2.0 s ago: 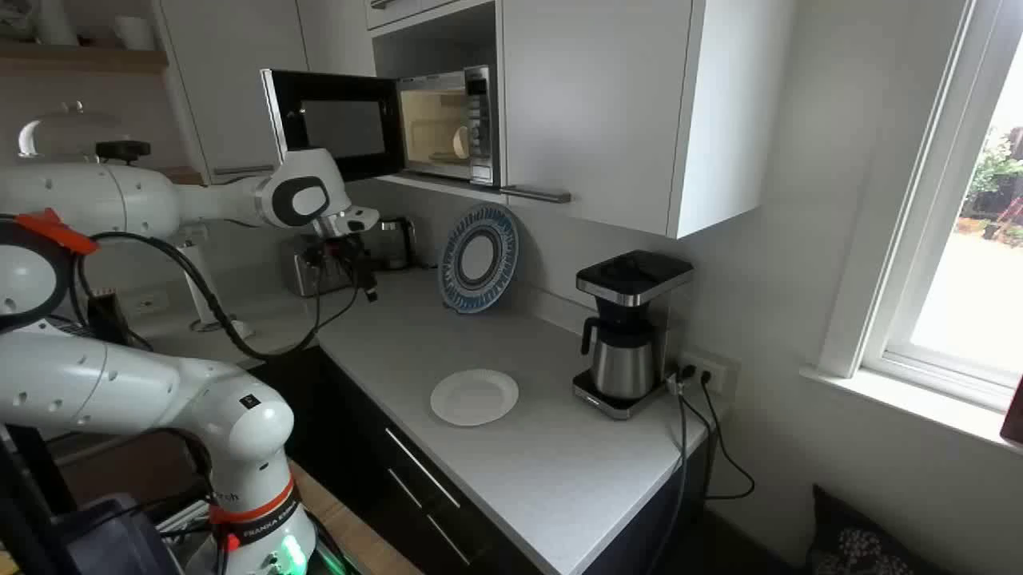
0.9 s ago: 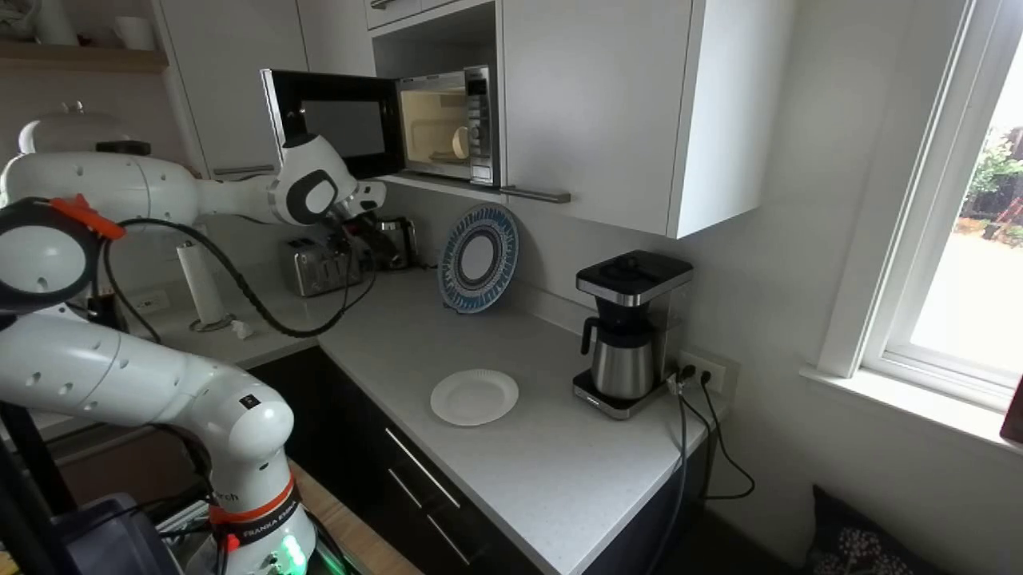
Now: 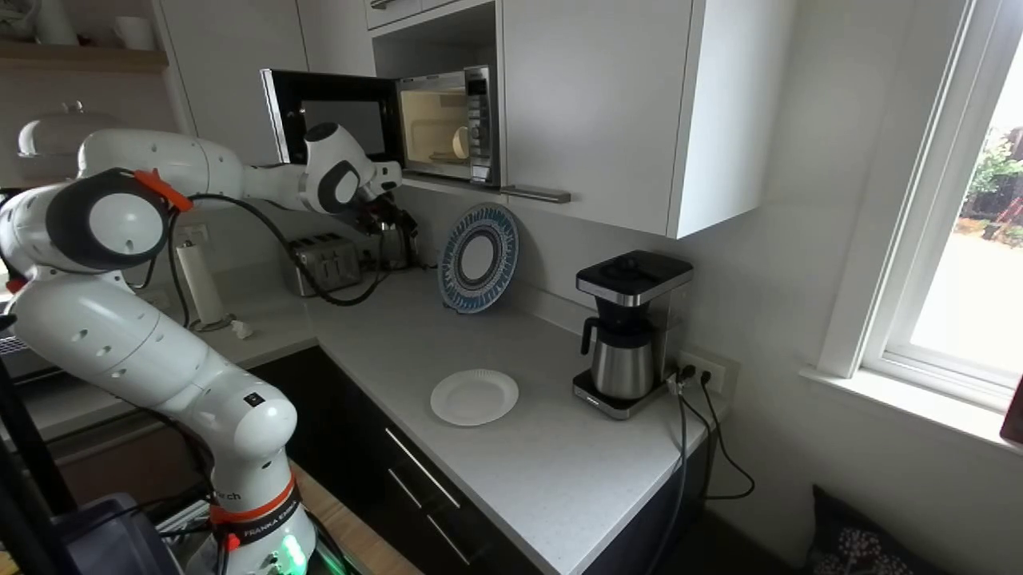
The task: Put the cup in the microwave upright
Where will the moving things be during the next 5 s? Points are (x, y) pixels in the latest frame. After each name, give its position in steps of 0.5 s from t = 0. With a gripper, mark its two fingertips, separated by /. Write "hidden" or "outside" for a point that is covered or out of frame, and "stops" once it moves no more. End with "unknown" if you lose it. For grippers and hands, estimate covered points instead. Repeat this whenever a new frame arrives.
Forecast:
gripper: (416, 235)/(394, 225) (410, 223)/(386, 220) (409, 172)/(384, 185) (425, 145)/(402, 166) (424, 144)/(401, 164) (424, 144)/(401, 164) (424, 144)/(401, 164) (424, 144)/(401, 164) (450, 131)/(427, 149) (463, 139)/(441, 147) (464, 140)/(443, 147)

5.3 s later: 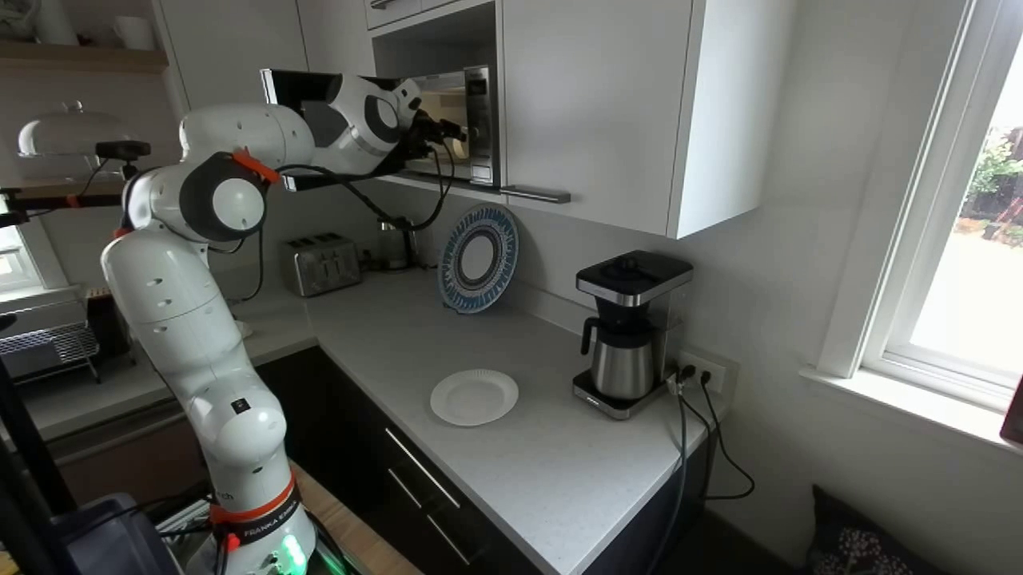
polka-dot paper cup: (467, 142) (467, 142) (467, 142) (468, 142) (469, 140) (461, 129) (448, 112) (448, 107) (448, 108) (444, 113) (441, 114)
gripper: (466, 138)/(445, 142) (475, 139)/(454, 139) (478, 141)/(458, 139) (481, 148)/(466, 145) (474, 147)/(471, 147) (458, 136)/(457, 136) (440, 112)/(439, 111) (442, 111)/(441, 110) (443, 113)/(442, 112) (435, 120)/(435, 119) (430, 121)/(430, 120)

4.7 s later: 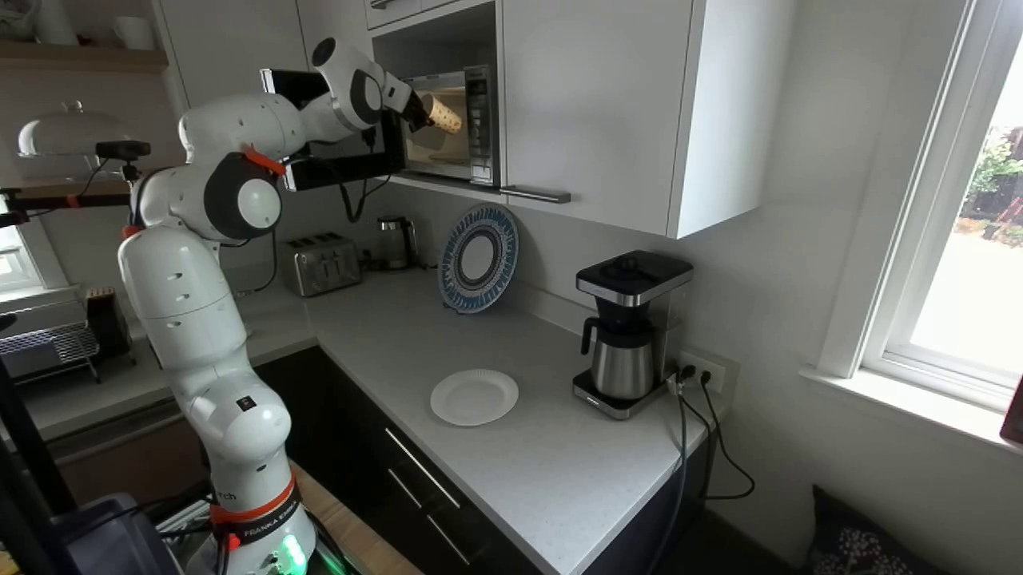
polka-dot paper cup: (443, 115) (439, 113) (436, 112) (433, 110) (433, 113) (431, 113) (425, 112) (420, 118) (420, 121) (427, 124) (433, 129)
gripper: (434, 123)/(434, 122) (429, 121)/(429, 120) (426, 118)/(426, 116) (424, 115)/(424, 113) (421, 117)/(422, 116) (420, 117)/(420, 116) (412, 113)/(413, 112) (403, 114)/(404, 113) (412, 125)/(413, 124) (417, 124)/(419, 123) (424, 125)/(425, 124)

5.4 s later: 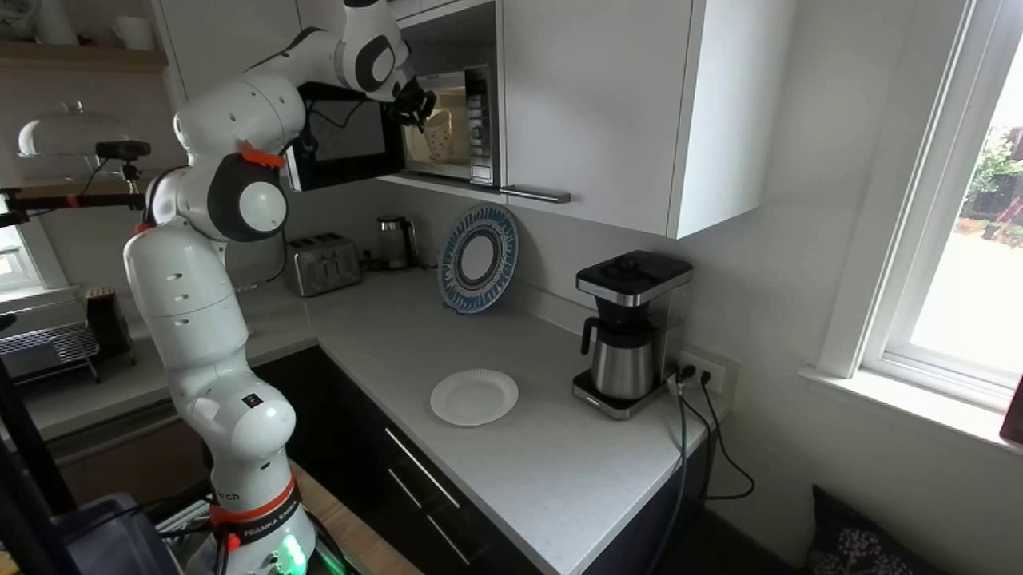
gripper: (425, 131)/(426, 130) (426, 132)/(428, 131) (429, 131)/(431, 130) (426, 136)/(444, 130) stops

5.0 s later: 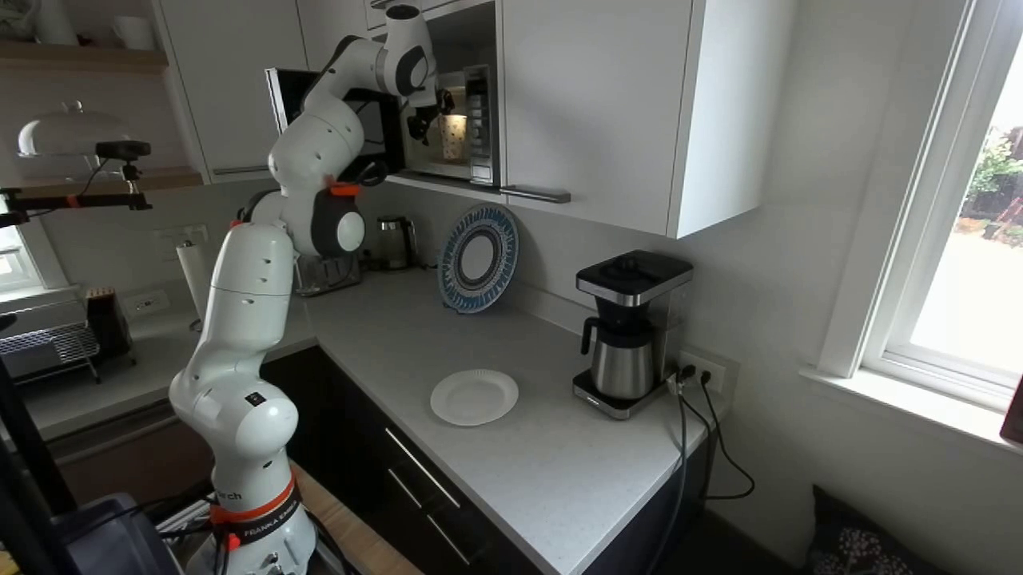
gripper: (429, 144)/(449, 125) (422, 145)/(441, 125) (428, 147)/(443, 126) (422, 143)/(432, 121) (420, 142)/(430, 119) (424, 141)/(432, 118) (428, 136)/(432, 114) (428, 121)/(430, 102) (419, 119)/(424, 104) (405, 117)/(409, 107) (404, 115)/(407, 107)

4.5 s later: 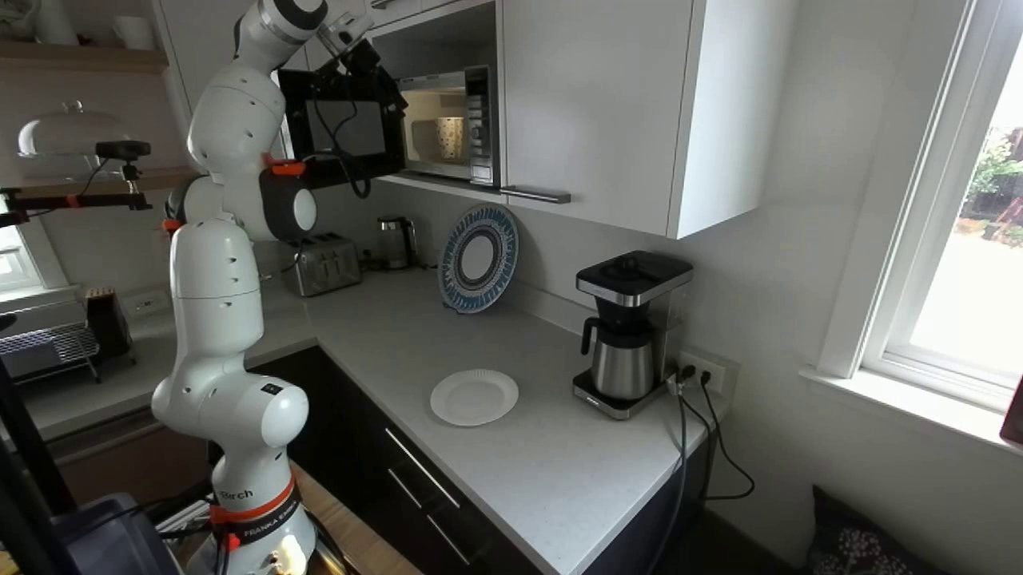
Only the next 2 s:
gripper: (405, 116)/(408, 107) (404, 115)/(407, 107) (397, 96)/(393, 99) (386, 64)/(374, 71) (370, 59)/(359, 70)

